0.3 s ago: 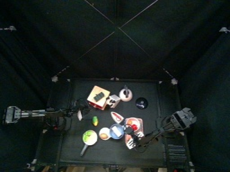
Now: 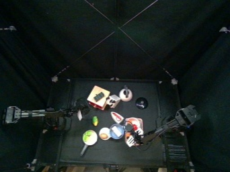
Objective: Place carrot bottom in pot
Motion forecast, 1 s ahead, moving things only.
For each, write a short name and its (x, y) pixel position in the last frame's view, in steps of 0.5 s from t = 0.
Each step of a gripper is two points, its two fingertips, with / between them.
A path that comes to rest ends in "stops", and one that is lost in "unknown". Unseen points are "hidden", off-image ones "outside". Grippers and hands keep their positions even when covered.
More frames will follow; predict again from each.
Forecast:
orange carrot bottom: (128, 135) (132, 123) (133, 121)
robot's right gripper: (126, 139)/(130, 134) (130, 125)/(135, 122) (131, 123)/(136, 119)

